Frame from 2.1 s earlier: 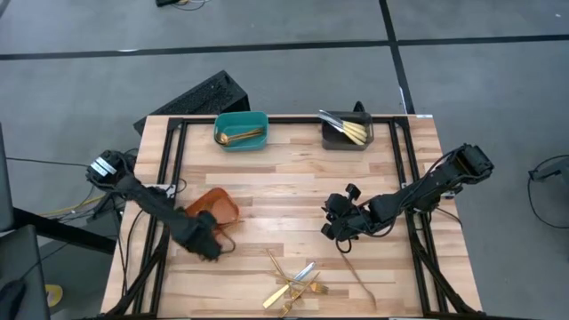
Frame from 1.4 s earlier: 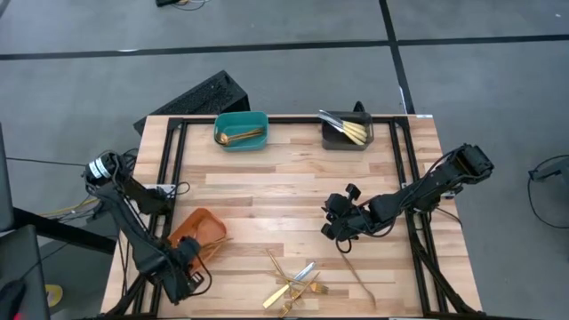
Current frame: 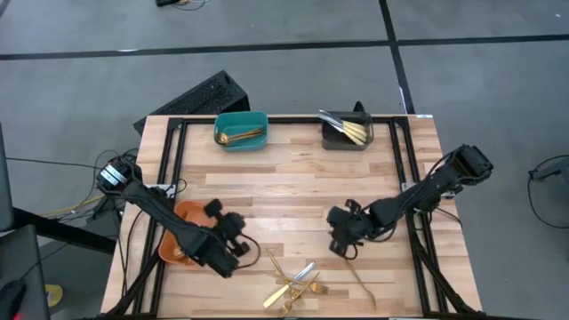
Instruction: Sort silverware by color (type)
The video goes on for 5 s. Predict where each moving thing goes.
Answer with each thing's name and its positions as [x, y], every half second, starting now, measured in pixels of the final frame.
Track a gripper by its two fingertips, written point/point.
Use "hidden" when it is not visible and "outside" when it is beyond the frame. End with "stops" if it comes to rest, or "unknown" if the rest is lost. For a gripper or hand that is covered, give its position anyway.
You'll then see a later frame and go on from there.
gold fork: [358, 279] [358, 279] [358, 279] [359, 279] [359, 279] [333, 215] [319, 207] [309, 213] [304, 214] hidden [196, 222]
robot's left gripper: [242, 215]/[243, 215] [263, 199]/[266, 202] [265, 191]/[268, 195] [266, 192]/[269, 196] [268, 196]/[270, 200] [288, 212]/[290, 217] [294, 197]/[300, 210] [298, 196]/[301, 210] [303, 202]/[303, 211] [271, 200]/[271, 200] [206, 217]/[207, 218]
robot's right gripper: [329, 234]/[331, 226] [359, 269]/[364, 260] [360, 280]/[366, 270] [360, 284]/[363, 277] [360, 271]/[361, 269] [331, 214]/[331, 214] [316, 205]/[317, 204] [305, 213]/[305, 212] [297, 213]/[297, 212] [298, 213]/[300, 206] [298, 213]/[301, 205]

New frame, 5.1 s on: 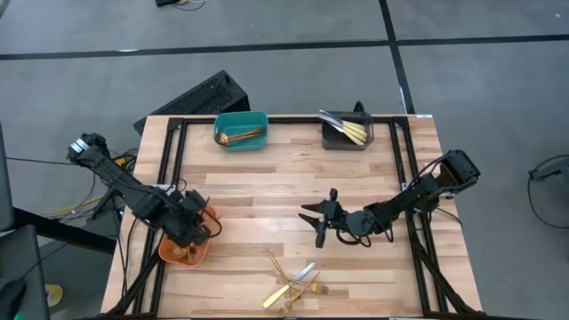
yellow-handled knife: [289, 285] [289, 285] [289, 285] [289, 285] [285, 277] [276, 240] [274, 231] stops
gold fork: [283, 275] [283, 275] [283, 275] [283, 275] [281, 269] [279, 238] [278, 231] stops
gold fork: [301, 283] [301, 283] [301, 283] [301, 283] [297, 278] [293, 244] [293, 236] stops
gold fork: [300, 294] [300, 294] [300, 294] [300, 294] [292, 284] [268, 248] [256, 232] [248, 222] [229, 220] [211, 228] [201, 234]
robot's left gripper: [204, 218]/[205, 219] [202, 218]/[207, 225] [246, 236]/[246, 248] [259, 244]/[259, 254] [260, 244]/[260, 255] [260, 232]/[262, 243] [276, 224]/[277, 235] [270, 229]/[270, 230] [237, 214]/[237, 214] [204, 218]/[204, 218] [203, 223]/[204, 224]
robot's right gripper: [298, 213]/[301, 205] [301, 239]/[302, 231] [314, 270]/[312, 261] [322, 278]/[319, 272] [316, 275]/[315, 274] [309, 239]/[309, 238] [297, 237]/[297, 236] [295, 237]/[295, 236] [293, 227]/[295, 221] stops

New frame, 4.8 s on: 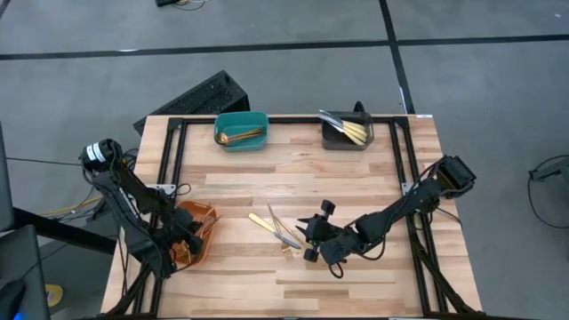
gold fork: [293, 236] [293, 236] [293, 236] [294, 236] [299, 237] [301, 238] [302, 239] [310, 229] [308, 227] [276, 219] [244, 211]
robot's left gripper: [203, 223]/[203, 223] [201, 220]/[205, 225] [223, 214]/[228, 223] [240, 205]/[246, 213] [254, 207]/[258, 216] [254, 205]/[259, 213] [255, 204]/[260, 213] [276, 207]/[280, 216] [295, 215]/[296, 225] [297, 217]/[297, 221] [273, 200]/[273, 200]
robot's right gripper: [296, 226]/[298, 220] [293, 222]/[296, 216] [299, 244]/[301, 239] [305, 247]/[308, 241] [313, 239]/[314, 237] [310, 237]/[313, 229] [313, 246]/[315, 236] [322, 231]/[322, 230] [310, 229]/[311, 228] [303, 226]/[303, 225] [298, 216]/[300, 211]

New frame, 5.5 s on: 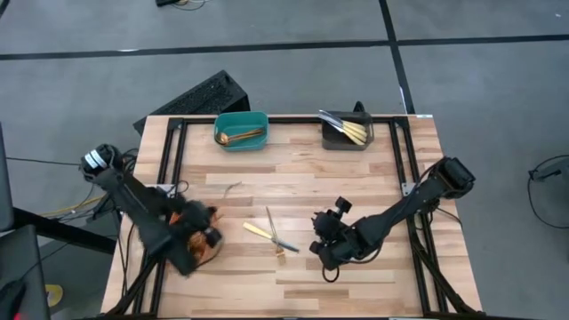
gold fork: [275, 236] [275, 236] [275, 236] [275, 236] [275, 236] [276, 235] [281, 229] [258, 222] [226, 215] [206, 211] [204, 213]
gold fork: [212, 203] [207, 217] [202, 232] [198, 236] stops
robot's left gripper: [217, 207]/[217, 207] [204, 218]/[205, 218] [208, 221]/[213, 227] [237, 223]/[240, 231] [272, 224]/[269, 232] [281, 232]/[277, 239] [279, 226]/[278, 229] [279, 203]/[279, 204] [221, 206]/[221, 206] [206, 213]/[206, 213] [206, 214]/[210, 218]
robot's right gripper: [312, 216]/[315, 211] [315, 217]/[318, 212] [306, 214]/[309, 209] [290, 215]/[293, 210] [318, 225]/[321, 219] [322, 231]/[324, 225] [322, 229]/[324, 224] [329, 221]/[332, 216] [336, 222]/[339, 217] stops

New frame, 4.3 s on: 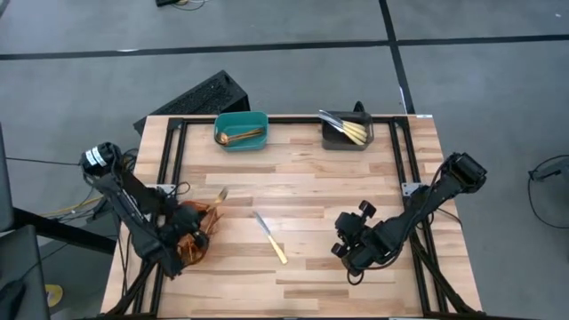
yellow-handled knife: [270, 237] [270, 237] [270, 237] [271, 238] [273, 239] [283, 226] [290, 221] [299, 198] [310, 181] [324, 154] [339, 126]
robot's left gripper: [207, 211]/[208, 212] [205, 213]/[207, 215] [222, 213]/[225, 221] [271, 227]/[269, 234] [277, 237]/[274, 243] [286, 223]/[285, 224] [294, 219]/[294, 220] [305, 196]/[305, 198] [303, 184]/[302, 187] [291, 167]/[291, 173] [297, 166]/[297, 172]
robot's right gripper: [336, 222]/[339, 217] [336, 222]/[339, 217] [332, 221]/[336, 216] [335, 226]/[338, 222] [338, 229]/[340, 224] [310, 224]/[313, 219] [299, 227]/[300, 222] [306, 207]/[309, 196] [309, 192]/[310, 188] [329, 159]/[331, 156] [348, 138]/[350, 135]

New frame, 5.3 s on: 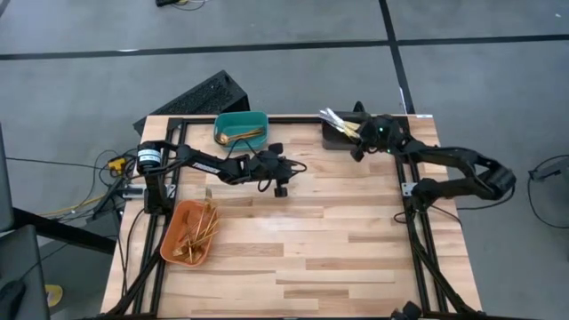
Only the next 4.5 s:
yellow-handled knife: [343, 125] [346, 125] [346, 127] [345, 133] [345, 139] [341, 151] [334, 176] [334, 183] stops
robot's left gripper: [297, 166]/[298, 172] [292, 166]/[293, 172] [289, 163]/[290, 169] [286, 166]/[287, 172] [287, 165]/[288, 171] [283, 165]/[284, 171] [266, 165]/[267, 172] [240, 161]/[241, 168] [228, 152]/[230, 158] [225, 155]/[226, 157]
robot's right gripper: [350, 137]/[354, 132] [349, 130]/[357, 121] [347, 140]/[354, 134] [345, 134]/[346, 132] [340, 125]/[341, 122] [337, 130]/[344, 118] [325, 173]/[325, 166] [354, 174]/[354, 173] [358, 171]/[358, 171] [361, 173]/[361, 173]

